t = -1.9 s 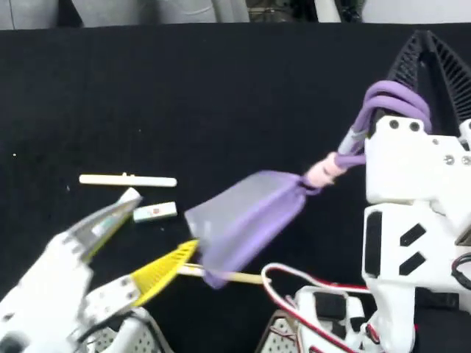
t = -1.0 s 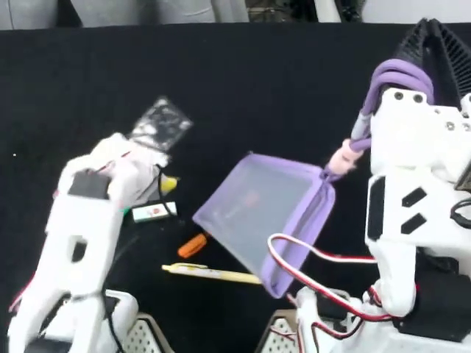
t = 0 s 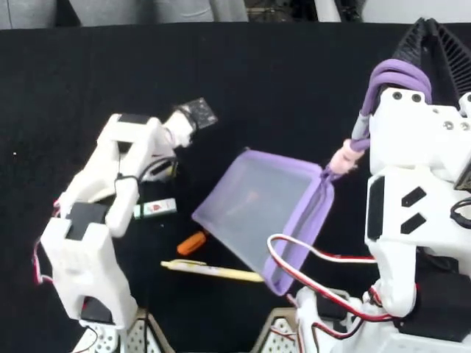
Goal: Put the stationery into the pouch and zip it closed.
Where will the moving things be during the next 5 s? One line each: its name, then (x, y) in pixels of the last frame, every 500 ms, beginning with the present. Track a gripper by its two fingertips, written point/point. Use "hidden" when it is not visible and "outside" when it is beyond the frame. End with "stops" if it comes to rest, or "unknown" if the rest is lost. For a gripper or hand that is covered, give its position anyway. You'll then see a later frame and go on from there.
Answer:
purple mesh pouch: (266, 214) (262, 212) (259, 204) (267, 157) (267, 147) (278, 174) (394, 250) (326, 212) (322, 188) (327, 171) (280, 167)
cream pen: (124, 184) (119, 132) (108, 100) (96, 102) (68, 111) (79, 100) (79, 100) (79, 100) (80, 101) (112, 107) (119, 108)
left gripper: (158, 169)/(174, 171) (149, 105)/(164, 108) (117, 36)/(133, 36) (78, 38)/(101, 35) (25, 62)/(54, 57) (39, 54)/(66, 50) (38, 55)/(65, 51) (38, 54)/(65, 50) (39, 55)/(66, 51) (80, 62)/(107, 60) (88, 62)/(115, 60)
right gripper: (421, 18)/(431, 18) (413, 11)/(424, 11) outside outside outside outside outside outside outside outside outside

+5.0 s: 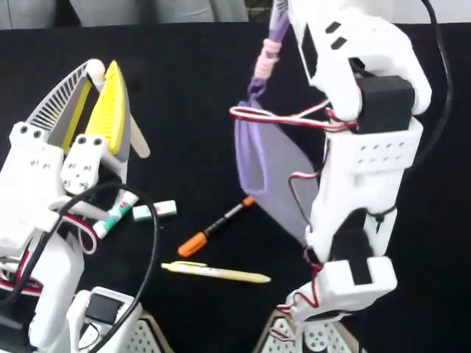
purple mesh pouch: (280, 167) (268, 166) (277, 167) (277, 167) (277, 166) (274, 164) (274, 164) (274, 164) (291, 162) (299, 163) (296, 164)
cream pen: (119, 108) (192, 132) (216, 125) (224, 131) (253, 160) (280, 194) (280, 194) (280, 194) (297, 199) (305, 201) (302, 200)
orange and black marker: (219, 224) (219, 224) (219, 224) (219, 224) (219, 224) (219, 224) (219, 224) (219, 224) (219, 224) (221, 228) (216, 208)
left gripper: (88, 62)/(115, 60) (172, 82)/(197, 88) (193, 77)/(216, 79) (199, 85)/(222, 85) (227, 111)/(256, 113) (137, 57)/(177, 48) (170, 129)/(206, 131) (203, 173)/(231, 177) (233, 186)/(257, 193) (248, 198)/(264, 206) (238, 178)/(250, 184)

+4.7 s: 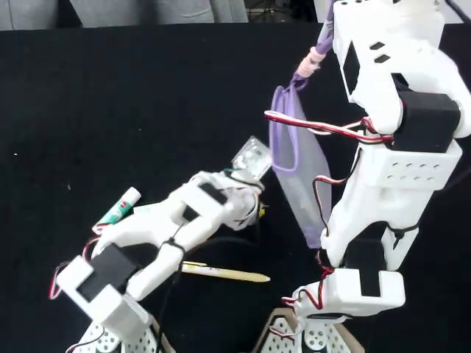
purple mesh pouch: (301, 163) (293, 164) (286, 165) (280, 166) (280, 166) (280, 166) (281, 164) stops
cream pen: (306, 201) (300, 199) (293, 197) (288, 195) (288, 195) (288, 195) (289, 191) (291, 188) (293, 185) stops
orange and black marker: (222, 229) (212, 194) (203, 158) (191, 128) (198, 119) (216, 108) (251, 152) (284, 194) (288, 197) stops
left gripper: (253, 204)/(264, 211) (228, 161)/(241, 166) (203, 118)/(217, 121) (170, 86)/(188, 86) (169, 78)/(188, 76) (189, 63)/(207, 62) (204, 62)/(229, 60) (211, 60)/(243, 57) (156, 90)/(189, 89) (192, 171)/(214, 183) (237, 246)/(246, 269)

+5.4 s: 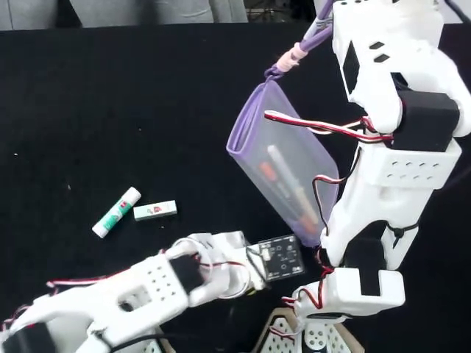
purple mesh pouch: (283, 162) (283, 162) (283, 162) (285, 160) (287, 158) (288, 158) (289, 158) (292, 158) (293, 157) (295, 157) (301, 157)
cream pen: (293, 185) (293, 185) (293, 185) (294, 182) (296, 180) (297, 179) (298, 179) (302, 177) (312, 173) (314, 171) (318, 172)
orange and black marker: (288, 197) (288, 197) (288, 197) (290, 195) (291, 193) (292, 192) (293, 193) (298, 189) (307, 183) (309, 183) (312, 184)
yellow pen: hidden hidden (216, 274) (219, 194) (183, 103) (197, 87) (244, 103) (270, 145) (299, 185) (302, 185) (304, 185)
left gripper: (249, 265)/(253, 291) (254, 268)/(257, 292) (254, 271)/(256, 286) (226, 177)/(234, 181) (148, 70)/(163, 67) (155, 43)/(171, 40) (213, 49)/(229, 48) (225, 66)/(253, 63) (152, 34)/(187, 29) (104, 108)/(136, 107) (121, 175)/(145, 184)

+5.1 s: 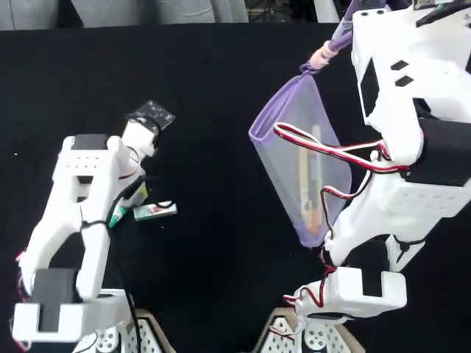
green and white glue stick: (116, 213) (118, 211) (119, 210) (162, 129) (220, 72) (271, 78) (282, 121) (291, 162) (296, 176) (301, 189) (302, 195)
left gripper: (124, 184)/(146, 195) (127, 186)/(146, 196) (131, 188)/(146, 198) (162, 106)/(184, 110) (207, 45)/(234, 45) (253, 46)/(280, 46) (268, 93)/(291, 96) (256, 90)/(290, 93) (214, 130)/(245, 136) (173, 171)/(200, 180) (154, 192)/(179, 202)

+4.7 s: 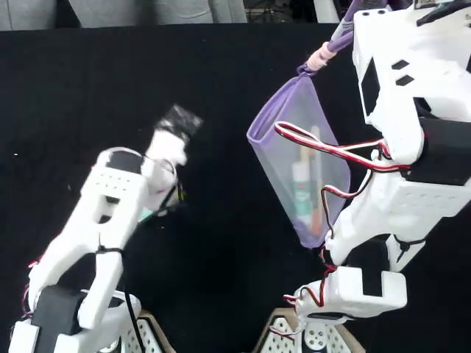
purple mesh pouch: (300, 158) (300, 158) (300, 158) (300, 158) (301, 158) (303, 158) (305, 157) (307, 158) (312, 159) stops
cream pen: (317, 174) (317, 174) (317, 174) (317, 174) (318, 174) (319, 174) (320, 174) (321, 174) (325, 176) stops
orange and black marker: (313, 186) (313, 186) (313, 186) (313, 186) (313, 186) (314, 186) (314, 186) (316, 186) (319, 188) (323, 192) (322, 191)
yellow pen: (306, 185) (306, 185) (306, 185) (306, 185) (307, 185) (308, 185) (309, 185) (310, 186) (314, 187) stops
green and white glue stick: (302, 195) (302, 195) (302, 195) (302, 195) (303, 195) (303, 194) (304, 194) (305, 194) (308, 195) stops
white and green eraser: (153, 207) hidden hidden hidden hidden hidden (255, 105) (250, 99) (252, 96) (249, 82) (265, 91)
left gripper: (156, 188)/(182, 197) (153, 195)/(177, 205) (161, 199)/(176, 208) (156, 176)/(171, 184) (188, 127)/(206, 129) (220, 114)/(241, 115) (244, 101)/(268, 103) (239, 96)/(263, 96) (242, 93)/(265, 93) (240, 82)/(262, 79) (256, 90)/(278, 89)

